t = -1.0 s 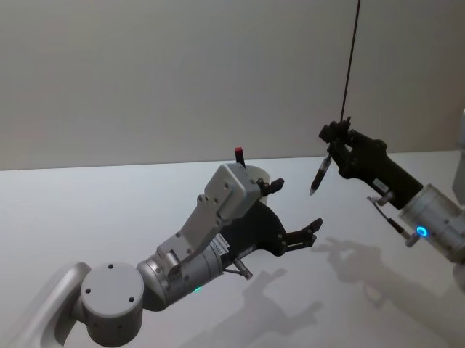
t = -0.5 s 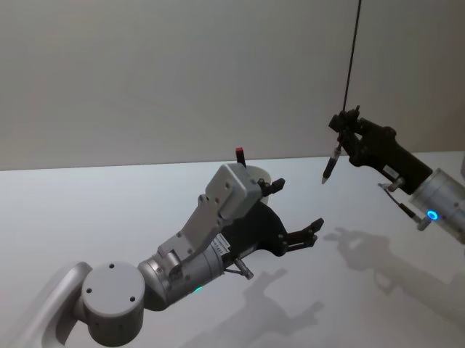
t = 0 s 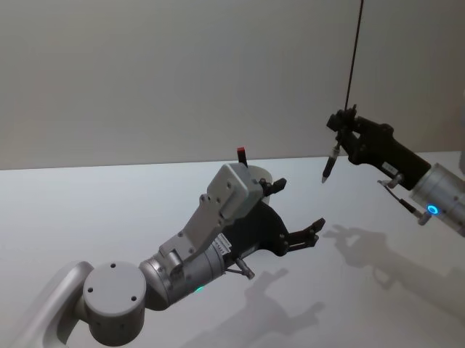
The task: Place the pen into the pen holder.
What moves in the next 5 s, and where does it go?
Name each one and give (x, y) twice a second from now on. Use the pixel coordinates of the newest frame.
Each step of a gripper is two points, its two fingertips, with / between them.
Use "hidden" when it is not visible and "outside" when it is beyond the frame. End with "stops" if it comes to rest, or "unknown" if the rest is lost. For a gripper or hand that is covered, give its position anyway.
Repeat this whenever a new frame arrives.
black pen: (339, 144) (321, 145) (307, 144) (297, 140) (288, 136) (280, 136) (277, 137) (267, 169) hidden hidden hidden
right gripper: (331, 122)/(341, 115) (313, 123)/(323, 116) (299, 123)/(308, 116) (290, 119)/(298, 112) (281, 115)/(290, 108) (274, 114)/(283, 107) (270, 115)/(279, 109) (266, 120)/(277, 113) (259, 126)/(275, 116) (254, 131)/(278, 115) (253, 133)/(279, 116)

